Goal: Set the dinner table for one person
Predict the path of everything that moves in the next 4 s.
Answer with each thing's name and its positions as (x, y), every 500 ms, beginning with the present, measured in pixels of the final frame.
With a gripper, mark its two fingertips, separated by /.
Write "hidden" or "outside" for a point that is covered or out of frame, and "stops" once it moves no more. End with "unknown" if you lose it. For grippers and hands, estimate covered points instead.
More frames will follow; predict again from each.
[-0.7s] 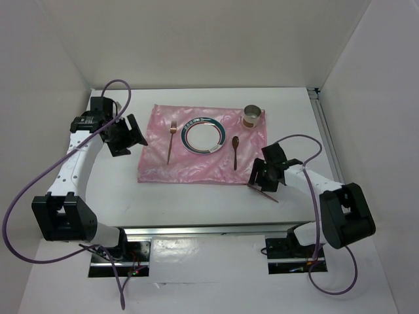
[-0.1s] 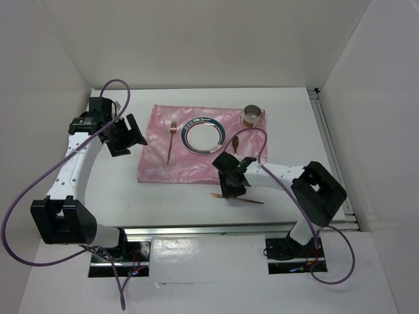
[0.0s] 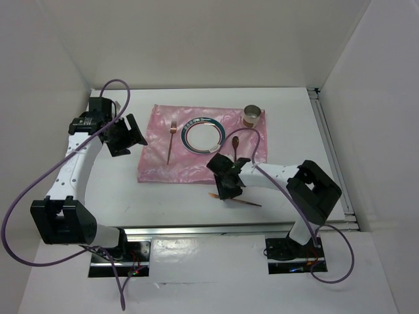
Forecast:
copper knife: (235, 200) (216, 209) (202, 205) (194, 202) (200, 208) (224, 173) (243, 152) (248, 156) (248, 156)
robot's left gripper: (130, 152)/(146, 143) (129, 152)/(146, 143) (128, 152)/(145, 143) (128, 152)/(145, 143) (128, 152)/(145, 143) (128, 152)/(145, 143) (129, 151)/(145, 142) (129, 151)/(145, 142) (125, 141)/(142, 132)
robot's right gripper: (223, 199)/(231, 197) (209, 201)/(209, 201) (185, 197)/(188, 194) (191, 202)/(196, 198) (196, 205)/(197, 204) (202, 173)/(203, 173) (244, 144)/(245, 144) (240, 150)/(256, 152) (277, 126)/(298, 137)

